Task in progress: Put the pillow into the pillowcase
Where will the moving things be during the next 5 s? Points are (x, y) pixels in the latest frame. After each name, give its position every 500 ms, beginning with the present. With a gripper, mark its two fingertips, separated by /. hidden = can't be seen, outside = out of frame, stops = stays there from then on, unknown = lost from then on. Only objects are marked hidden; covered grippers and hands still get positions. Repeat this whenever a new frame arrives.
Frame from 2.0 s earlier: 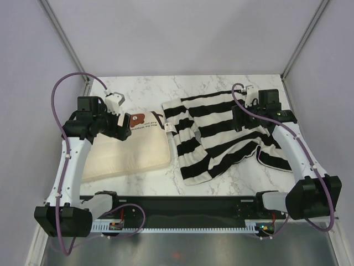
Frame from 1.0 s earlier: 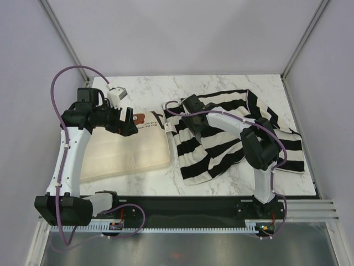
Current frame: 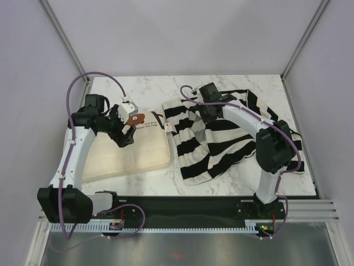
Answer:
cream pillow with bear print: (118, 146) (118, 146) (119, 145) (123, 146) (123, 145) (122, 145) (121, 143) (126, 145) (140, 145) (152, 139) (164, 134)
robot's left gripper: (123, 127)/(133, 141) (139, 133)/(141, 149) (140, 139)/(140, 139) (149, 127)/(149, 127) (151, 130)/(155, 148) (152, 159)/(152, 179) (154, 153)/(154, 154) (153, 149)/(153, 149) (168, 154)/(168, 154) (182, 152)/(182, 152) (195, 140)/(195, 140)

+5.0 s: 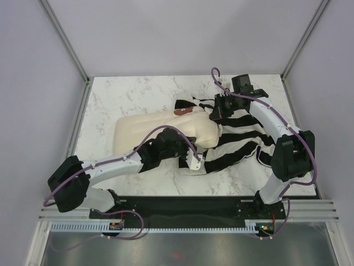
cream pillow with bear print: (164, 134) (167, 126) (165, 123) (165, 123) (165, 122) (163, 120) (163, 127) (165, 127) (165, 127) (165, 127) (164, 131)
black and white striped pillowcase: (235, 132) (237, 127) (238, 126) (238, 126) (238, 125) (241, 123) (240, 126) stops
robot's left gripper: (196, 139)/(196, 139) (196, 126)/(196, 126) (195, 131)/(195, 131) (195, 130)/(195, 130) (196, 128)/(196, 128) (200, 128)/(200, 128) (199, 135)/(200, 142) (172, 91)/(180, 104) (169, 98)/(177, 106) (171, 99)/(177, 110) (178, 108)/(178, 108)
robot's right gripper: (210, 119)/(210, 119) (223, 123)/(230, 123) (211, 134)/(219, 136) (210, 129)/(217, 132) (210, 132)/(210, 132) (212, 130)/(212, 130) (205, 136)/(206, 136) (210, 95)/(219, 93) (201, 97)/(211, 95) (199, 96)/(199, 96) (188, 92)/(188, 92)

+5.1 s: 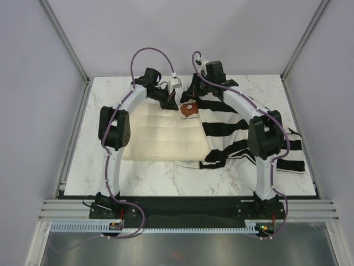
cream pillow with bear print: (164, 131) (160, 135) (160, 135) (161, 134) (163, 129) (168, 123) (172, 123) (175, 126) (172, 127) (171, 124) (170, 121)
black and white striped pillowcase: (239, 129) (237, 131) (237, 131) (236, 131) (235, 128) (233, 125) (234, 122) (235, 121) (235, 121) (235, 120) (231, 119)
robot's left gripper: (179, 109)/(179, 109) (169, 107)/(170, 107) (156, 108)/(163, 125) (167, 148)/(166, 166) (174, 141)/(174, 142) (180, 124)/(180, 126) (187, 122)/(188, 124) (189, 133)/(191, 135) (178, 132)/(185, 147) (181, 142)/(184, 158) (171, 137)/(171, 137)
robot's right gripper: (187, 93)/(187, 93) (171, 100)/(178, 101) (201, 113)/(211, 108) (203, 138)/(205, 137) (193, 134)/(193, 134) (178, 118)/(184, 118) (224, 123)/(236, 126) (217, 142)/(228, 149) (211, 142)/(211, 142) (208, 139)/(213, 139) (262, 139)/(268, 138)

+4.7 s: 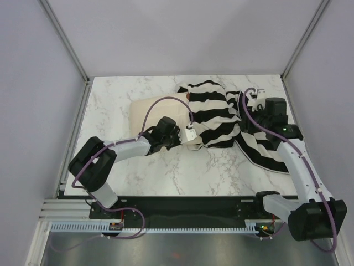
cream pillow with bear print: (172, 121) (168, 120) (165, 121) (165, 121) (168, 116) (174, 115) (178, 117) (179, 118) (185, 124) (189, 130) (190, 132)
black and white striped pillowcase: (235, 120) (228, 118) (225, 116) (226, 113) (227, 111) (231, 109) (233, 109) (234, 109) (241, 115) (246, 121) (247, 123)
robot's left gripper: (177, 139)/(177, 140) (169, 138)/(169, 138) (167, 138)/(170, 145) (157, 137)/(159, 155) (161, 131)/(161, 132) (173, 126)/(173, 126) (178, 129)/(178, 129) (179, 131)/(179, 131) (185, 137)/(185, 137) (186, 144)/(189, 148) (150, 118)/(163, 120)
robot's right gripper: (240, 125)/(245, 124) (262, 149)/(268, 148) (258, 97)/(266, 95) (230, 109)/(245, 101) (222, 136)/(235, 131) (217, 142)/(229, 144) (213, 144)/(226, 150) (218, 141)/(218, 141) (201, 143)/(201, 143) (209, 142)/(216, 137) (204, 108)/(214, 103)

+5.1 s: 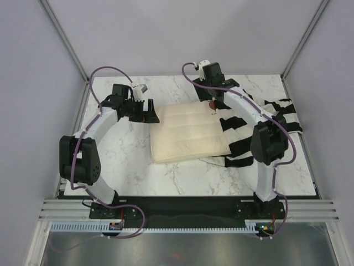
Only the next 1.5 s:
robot's left gripper: (146, 120)/(159, 121) (148, 124)/(161, 123) (160, 126)/(163, 125) (165, 128)/(165, 128)
robot's right gripper: (201, 96)/(213, 90) (201, 101)/(212, 94) (198, 98)/(198, 98) (164, 104)/(164, 104)

